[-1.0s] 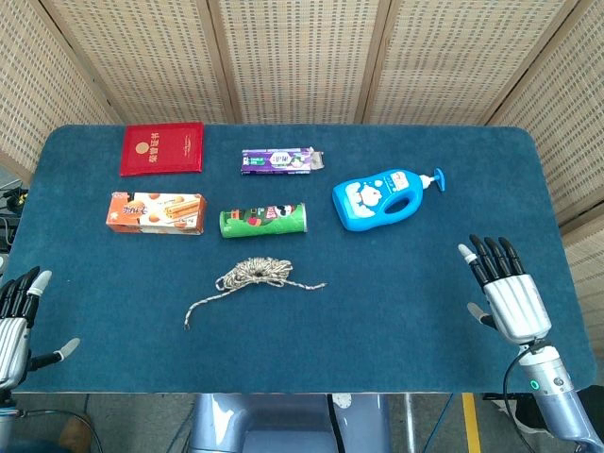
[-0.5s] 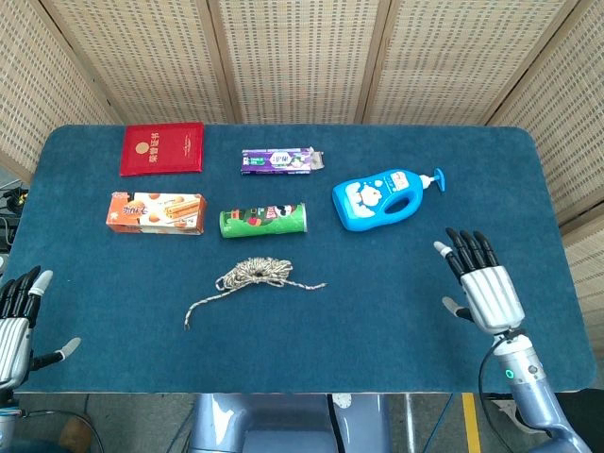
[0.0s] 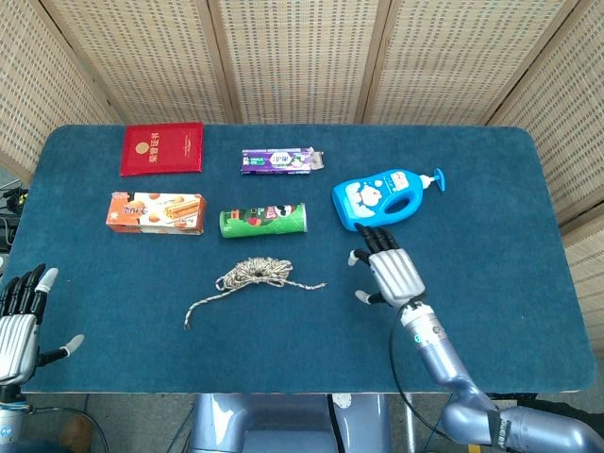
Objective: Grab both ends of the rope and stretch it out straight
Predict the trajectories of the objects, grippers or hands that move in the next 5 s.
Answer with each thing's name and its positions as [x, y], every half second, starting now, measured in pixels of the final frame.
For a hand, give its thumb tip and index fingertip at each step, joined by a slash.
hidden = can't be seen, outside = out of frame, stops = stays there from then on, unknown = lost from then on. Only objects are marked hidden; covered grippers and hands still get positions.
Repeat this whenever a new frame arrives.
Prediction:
left robot hand: [82, 336]/[55, 270] [87, 335]/[62, 268] [87, 335]/[64, 269] [88, 336]/[65, 269] [89, 336]/[66, 269] [89, 337]/[67, 270] [90, 337]/[67, 270] [97, 335]/[84, 270] [121, 326]/[128, 278] [150, 320]/[165, 293] [169, 322]/[185, 300]
right robot hand: [357, 293]/[350, 261] [321, 295]/[315, 276] [321, 294]/[317, 278] [321, 293]/[318, 281] [322, 294]/[319, 285] [322, 294]/[320, 287] [322, 295]/[320, 289] [320, 295]/[319, 288] stops

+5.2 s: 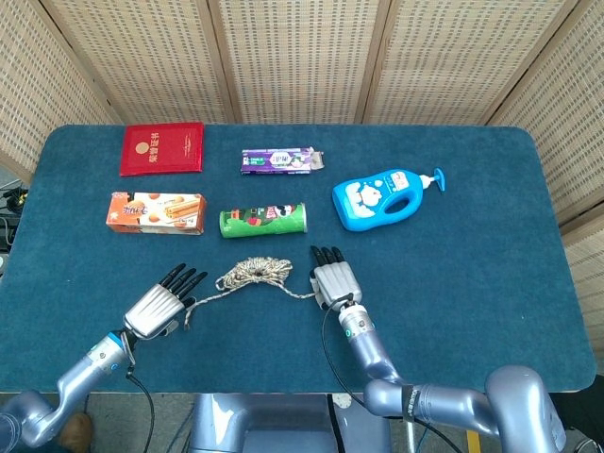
beige braided rope bundle: [252, 277] [252, 277] [252, 277] [252, 277] [252, 277] [252, 276] [252, 275] [249, 272] [249, 266] [252, 262] [254, 268]
left robot hand: [177, 323]/[192, 303] [190, 321]/[200, 309] [194, 320]/[201, 311] [196, 319]/[202, 312] [198, 319]/[204, 311] [195, 315]/[201, 307] [168, 299]/[173, 291] [104, 261]/[106, 252] [80, 260]/[81, 251] [76, 262]/[76, 253] [78, 277]/[75, 222]
right robot hand: [316, 296]/[314, 290] [318, 295]/[315, 289] [318, 295]/[316, 288] [318, 294]/[316, 288] [319, 294]/[316, 288] [319, 294]/[317, 287] [327, 286]/[324, 280] [357, 265]/[355, 258] [383, 258]/[381, 250] [397, 255]/[396, 247] [390, 263]/[388, 215]

